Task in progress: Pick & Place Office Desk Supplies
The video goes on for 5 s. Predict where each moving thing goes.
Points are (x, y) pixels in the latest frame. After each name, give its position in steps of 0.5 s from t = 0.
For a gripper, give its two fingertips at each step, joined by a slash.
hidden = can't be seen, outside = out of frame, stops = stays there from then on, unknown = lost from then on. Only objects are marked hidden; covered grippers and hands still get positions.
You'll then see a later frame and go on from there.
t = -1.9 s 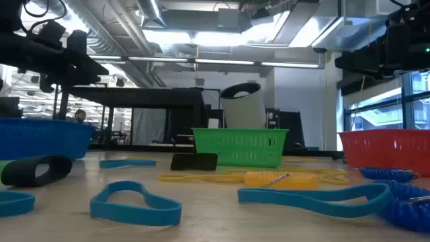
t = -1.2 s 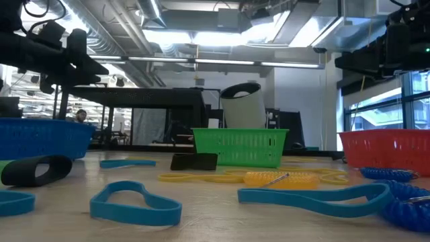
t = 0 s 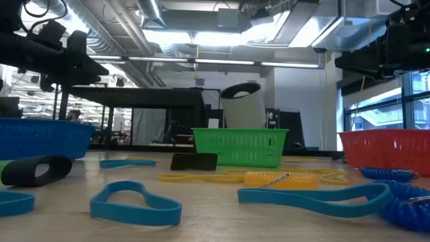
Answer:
blue rubber band: (128, 163) (128, 163) (128, 163) (128, 163) (128, 163) (128, 163) (128, 163) (128, 163) (128, 163) (144, 130) (170, 74)
robot's left gripper: (102, 79)/(109, 73) (113, 53)/(116, 46) (125, 11)/outside (174, 51)/(176, 45) (163, 106)/(163, 105) (149, 129)/(143, 127) (143, 149)/(136, 148) (139, 163)/(131, 165) (140, 175)/(132, 179) (146, 166)/(146, 166) (209, 58)/(209, 58)

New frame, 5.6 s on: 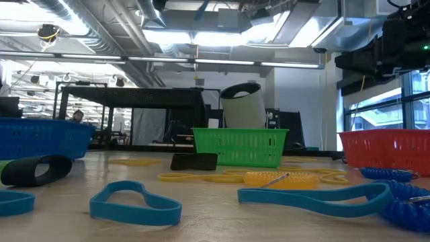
blue rubber band: (202, 7) (149, 42) (28, 113) hidden hidden hidden hidden hidden hidden hidden hidden
yellow rubber band: (135, 161) (135, 161) (135, 161) (135, 161) (135, 161) (135, 161) (135, 161) (135, 161) (135, 161) (138, 159) (171, 128)
robot's left gripper: outside (158, 38)/(158, 38) (49, 115)/(49, 115) (27, 129)/(27, 129) (31, 126)/(31, 126) (134, 65)/(135, 63) (141, 111)/(139, 112) (130, 161)/(123, 168) (128, 167)/(124, 170) (131, 168)/(130, 169) (161, 134)/(161, 134)

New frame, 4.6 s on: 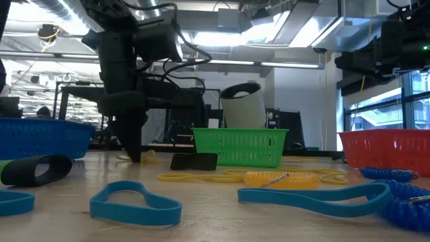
yellow rubber band: (138, 158) (179, 120) (239, 1) hidden (135, 44) (99, 80) (64, 115) (28, 151) stops
robot's left gripper: (136, 167)/(136, 167) (177, 113)/(177, 113) outside outside (129, 53)/(129, 52) (55, 92)/(55, 92) (42, 109)/(43, 109) (52, 97)/(55, 95) (61, 77)/(51, 62) outside outside
robot's right gripper: (335, 61)/(336, 65) (335, 61)/(336, 65) (335, 61)/(336, 65) (341, 72)/(346, 75) (342, 73)/(347, 76) (339, 70)/(343, 73) (339, 70)/(343, 73) (336, 58)/(338, 63) stops

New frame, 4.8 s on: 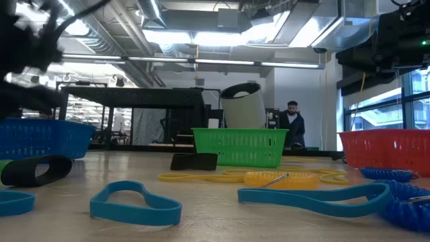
green spiral wrist coil: (3, 169) (1, 171) (159, 67) (247, 15) hidden (233, 81) (239, 134) (237, 157) stops
robot's left gripper: outside outside (159, 52)/(158, 53) (242, 2)/(241, 2) outside (230, 73)/(231, 72) (234, 122)/(234, 122) (231, 119)/(236, 121) (223, 98)/(227, 100) (216, 101)/(220, 102) (211, 103)/(215, 104)
robot's right gripper: (336, 56)/(338, 61) (336, 56)/(338, 61) (336, 56)/(338, 61) (336, 56)/(338, 61) (336, 56)/(338, 61) (336, 55)/(338, 62) (336, 65)/(339, 71) (334, 58)/(336, 65) (326, 41)/(327, 48) (377, 27)/(369, 44) outside

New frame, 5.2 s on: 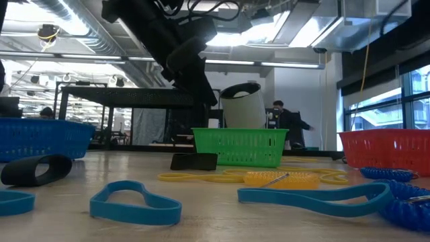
yellow crayon box: hidden hidden hidden hidden hidden hidden hidden (422, 109) (329, 7) (344, 5) (355, 37)
red plastic basket: (392, 152) (392, 152) (392, 152) (392, 152) (392, 152) (392, 152) (392, 152) (392, 152) (392, 152) (392, 152) (402, 152)
robot's right gripper: outside outside outside outside outside outside outside outside outside (324, 4)/(325, 5) (338, 37)/(338, 37)

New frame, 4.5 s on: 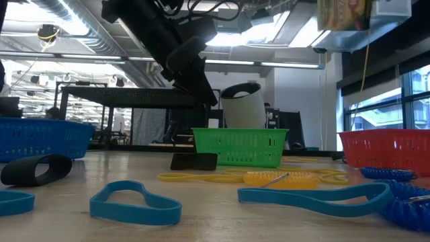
yellow crayon box: (344, 5) (355, 37) (365, 68) (376, 99) (395, 108) (413, 116) (427, 122) (419, 118) (420, 119) (422, 120) (418, 135)
red plastic basket: (392, 152) (402, 152) (412, 153) (422, 153) (422, 153) (422, 153) (420, 153) (409, 153) stops
robot's right gripper: (324, 4)/(325, 5) (338, 37)/(338, 37) (390, 74)/(389, 74) (391, 76)/(391, 76) (429, 53)/(429, 53) outside outside outside outside outside outside

